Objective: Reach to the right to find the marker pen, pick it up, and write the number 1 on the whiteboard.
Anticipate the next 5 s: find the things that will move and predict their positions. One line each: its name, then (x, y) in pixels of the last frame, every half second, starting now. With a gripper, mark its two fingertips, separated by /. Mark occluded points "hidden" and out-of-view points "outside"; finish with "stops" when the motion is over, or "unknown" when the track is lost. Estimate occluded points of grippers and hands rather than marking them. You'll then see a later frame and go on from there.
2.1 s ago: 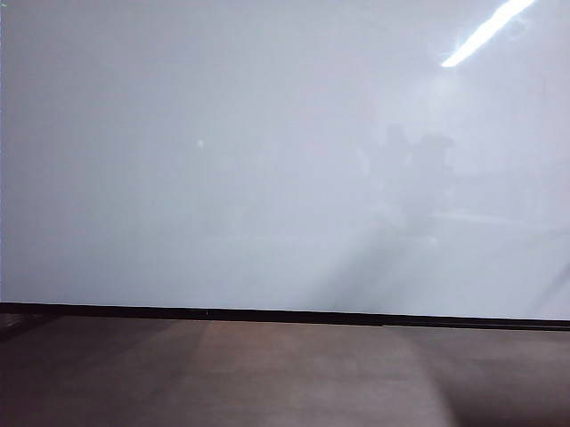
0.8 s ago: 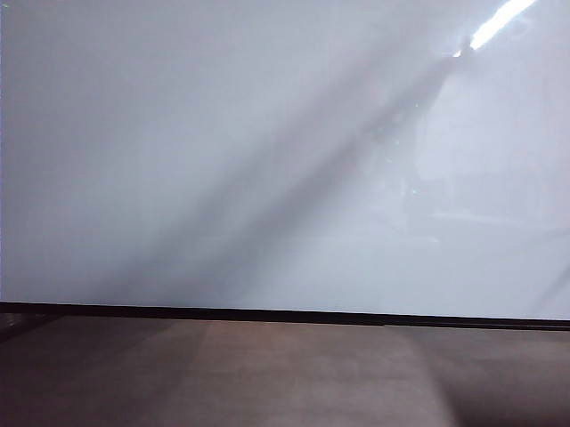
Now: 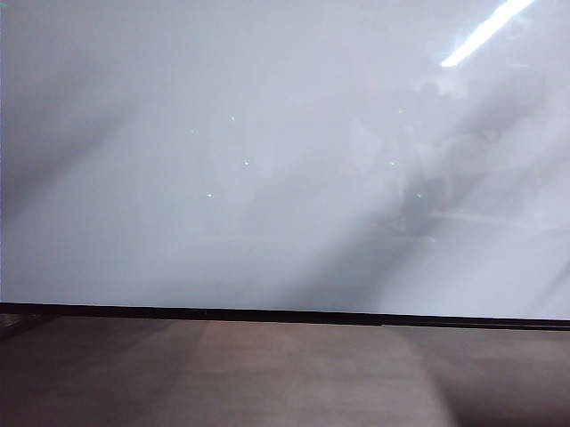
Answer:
robot's left gripper: outside (314, 45)/(314, 45) (318, 54)/(318, 54) (323, 74)/(323, 74) (323, 74)/(323, 74) (322, 81)/(322, 81) (322, 81)/(322, 81) (322, 81)/(322, 81) outside outside outside

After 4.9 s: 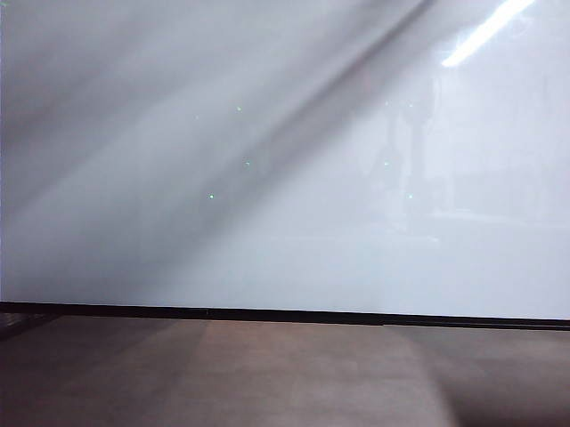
whiteboard marker pen: hidden hidden hidden hidden hidden (486, 2) (492, 4) (504, 4) (510, 10) (515, 13) (517, 15)
robot's right gripper: outside outside outside outside outside outside outside (508, 1)/outside (509, 9)/(517, 8) (510, 16)/(518, 15) outside

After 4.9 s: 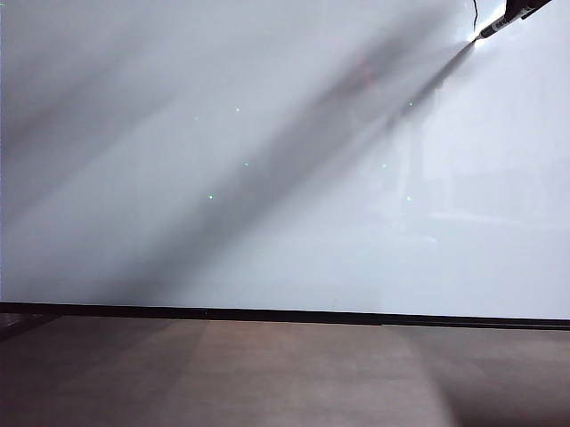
whiteboard marker pen: (517, 15) hidden hidden hidden hidden hidden hidden (531, 136) (532, 166) (535, 185) (559, 122)
robot's left gripper: outside outside outside outside outside outside outside (113, 158)/(113, 158) (113, 285)/(113, 285) (98, 258)/(98, 258) outside
robot's right gripper: (509, 13)/(516, 12) outside outside outside outside outside outside outside (567, 179)/outside outside outside

